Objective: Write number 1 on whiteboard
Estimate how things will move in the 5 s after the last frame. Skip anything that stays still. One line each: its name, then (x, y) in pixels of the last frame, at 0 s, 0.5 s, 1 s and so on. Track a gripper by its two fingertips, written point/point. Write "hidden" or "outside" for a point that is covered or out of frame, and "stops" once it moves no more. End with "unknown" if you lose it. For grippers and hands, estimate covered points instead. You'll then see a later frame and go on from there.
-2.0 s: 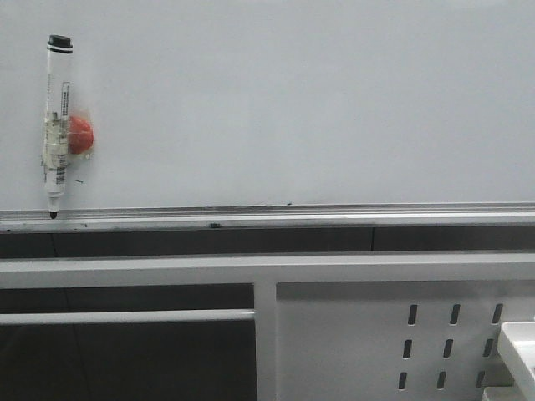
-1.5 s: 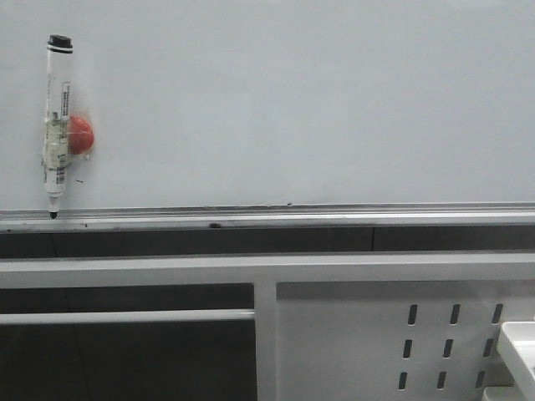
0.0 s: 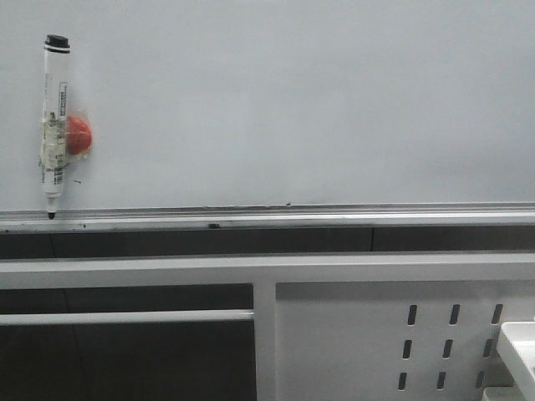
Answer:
white marker with taped red magnet: (61, 127) (61, 127) (61, 127) (61, 127) (60, 127) (93, 99) (145, 58) (150, 55) (154, 70) (191, 70) (270, 26)
left gripper: outside outside (41, 150)/(12, 139) (87, 167)/(50, 145) (86, 168)/(54, 151) (115, 161)/(83, 142) (159, 148)/(123, 125) (165, 148)/(127, 125) (161, 155)/(124, 130) (155, 161)/(119, 135) outside
right gripper: outside outside outside outside outside outside (162, 23)/(203, 0) (97, 41)/(171, 22) (115, 86)/(172, 63) (128, 90)/(174, 75) outside

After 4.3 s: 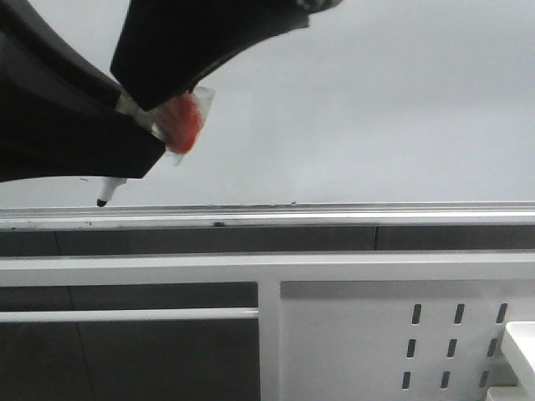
white marker with taped red magnet: (159, 88) (238, 44) (318, 0) (404, 0) (383, 0) (369, 0) (374, 0) (380, 0) (376, 0) (367, 31) (370, 145)
right gripper: (128, 90)/(174, 75) outside outside (401, 0)/(439, 0) outside (373, 0)/(435, 15) (378, 0)/(440, 17) (384, 0)/(445, 16) (377, 0)/(438, 18) (354, 32)/(414, 67) (350, 150)/(395, 183)

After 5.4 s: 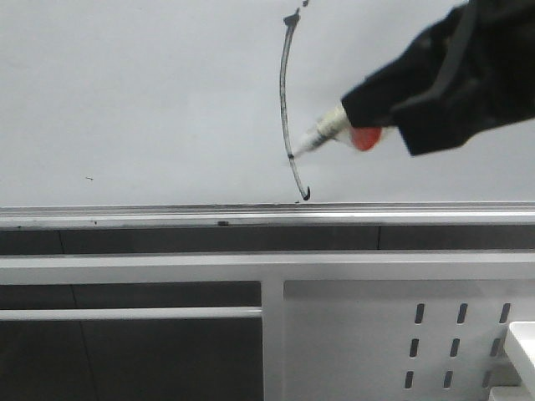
white marker with taped red magnet: (369, 109) (288, 4) (230, 0) hidden hidden hidden hidden hidden hidden (101, 7) (174, 24)
left gripper: outside outside outside outside outside outside outside outside outside (134, 47)/(101, 63) (227, 32)/(201, 78)
right gripper: (347, 113)/(408, 142) (322, 0)/(380, 0) outside outside outside outside outside outside outside outside outside

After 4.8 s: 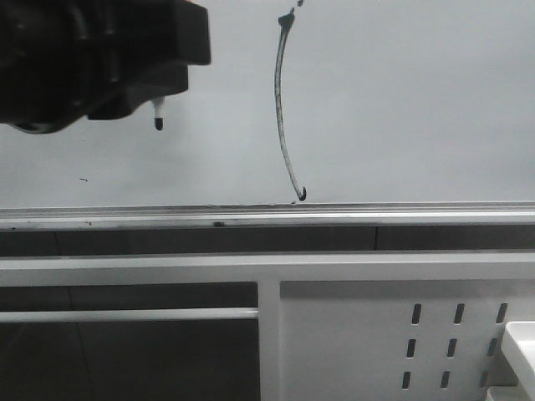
white marker with taped red magnet: (159, 18) (197, 33) (196, 38) (193, 44) (192, 45) (192, 45) (192, 45) (195, 45) (201, 44) stops
left gripper: (207, 40)/(184, 74) (257, 21)/(227, 85) (257, 15)/(231, 90) (246, 76)/(209, 99) (244, 66)/(187, 88) (140, 23)/(81, 33) outside outside outside outside outside

